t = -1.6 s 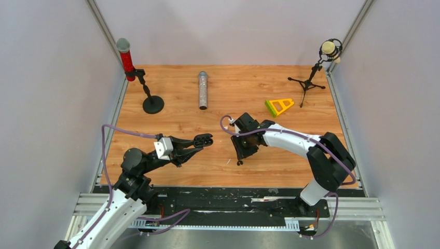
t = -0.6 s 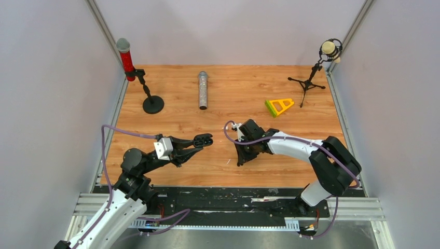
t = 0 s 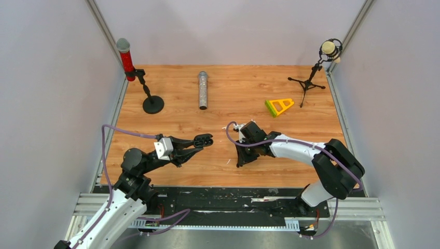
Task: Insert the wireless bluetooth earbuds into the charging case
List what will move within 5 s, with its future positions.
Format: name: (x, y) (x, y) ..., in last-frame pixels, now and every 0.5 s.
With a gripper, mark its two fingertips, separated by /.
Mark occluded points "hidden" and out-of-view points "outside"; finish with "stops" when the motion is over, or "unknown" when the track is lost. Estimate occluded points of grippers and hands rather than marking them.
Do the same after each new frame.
black earbud: (239, 166) (237, 168) (236, 171) (234, 175) (233, 177) (232, 179) hidden hidden hidden hidden hidden
robot's right gripper: (238, 164)/(241, 163) (238, 163)/(238, 163) (235, 169)/(239, 168) (235, 174)/(237, 173) (232, 178)/(235, 176) (233, 177)/(236, 176) (243, 154)/(246, 154) (248, 131)/(251, 131) (236, 130)/(239, 130) (241, 134)/(243, 134) (242, 138)/(245, 139)

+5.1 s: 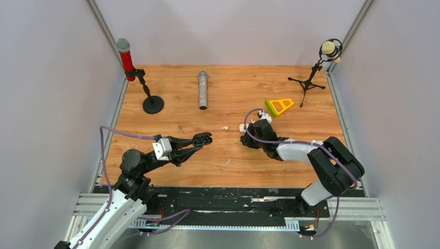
black earbud: hidden hidden (244, 137) (244, 137) hidden hidden hidden hidden hidden (214, 134) hidden
robot's right gripper: (241, 140)/(245, 141) (240, 142)/(246, 143) (247, 136)/(256, 138) (246, 135)/(252, 136) (245, 134)/(249, 135) (241, 137)/(245, 137) (242, 139)/(245, 139) (242, 136)/(244, 135) (227, 134)/(228, 130) (214, 137)/(214, 133) (209, 144)/(208, 140)

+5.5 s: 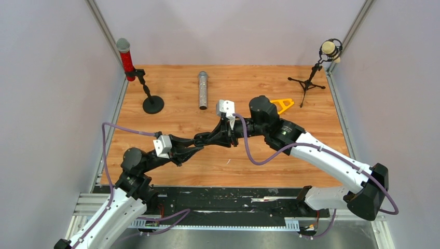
robot's right gripper: (207, 142)/(207, 138) (208, 141)/(208, 137) (208, 140)/(208, 137) (208, 140)/(208, 135) (206, 140)/(207, 133) (207, 142)/(207, 132) (210, 139)/(212, 128) (213, 140)/(213, 129) (208, 140)/(208, 133) stops

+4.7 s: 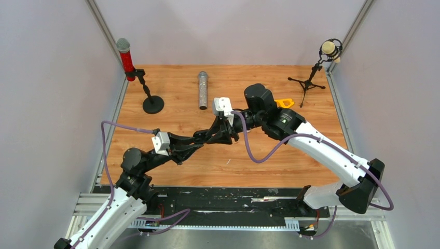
robot's right gripper: (207, 142)/(206, 135) (206, 141)/(205, 134) (205, 140)/(204, 134) (205, 137)/(204, 133) (205, 136)/(205, 133) (206, 135)/(206, 134) (206, 133)/(206, 132) (207, 135)/(207, 134) (206, 135)/(205, 134) (205, 136)/(205, 135) (208, 139)/(208, 138)

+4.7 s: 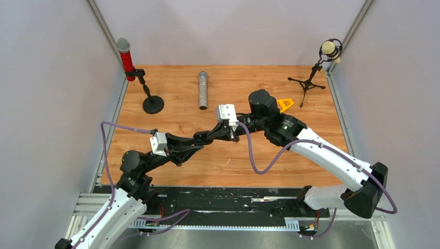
robot's right gripper: (206, 138)/(206, 137) (207, 140)/(207, 139) (208, 141)/(207, 140) (207, 141)/(207, 140) (207, 142)/(207, 141) (208, 145)/(206, 139) (207, 142)/(207, 139) (207, 138)/(207, 137) (205, 135)/(205, 134) (208, 122)/(209, 121) (211, 121)/(211, 120)

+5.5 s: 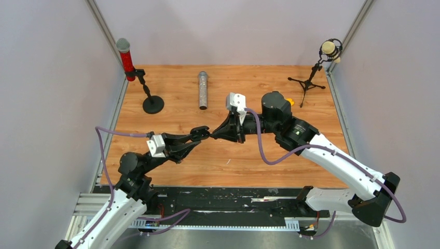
robot's right gripper: (212, 135)/(212, 134) (210, 137)/(209, 136) (208, 139)/(208, 137) (207, 140)/(207, 138) (206, 139)/(206, 137) (206, 140)/(205, 139) (206, 141)/(205, 139) (206, 146)/(203, 137) (206, 148)/(202, 134) (206, 148)/(201, 127) (208, 151)/(204, 123)

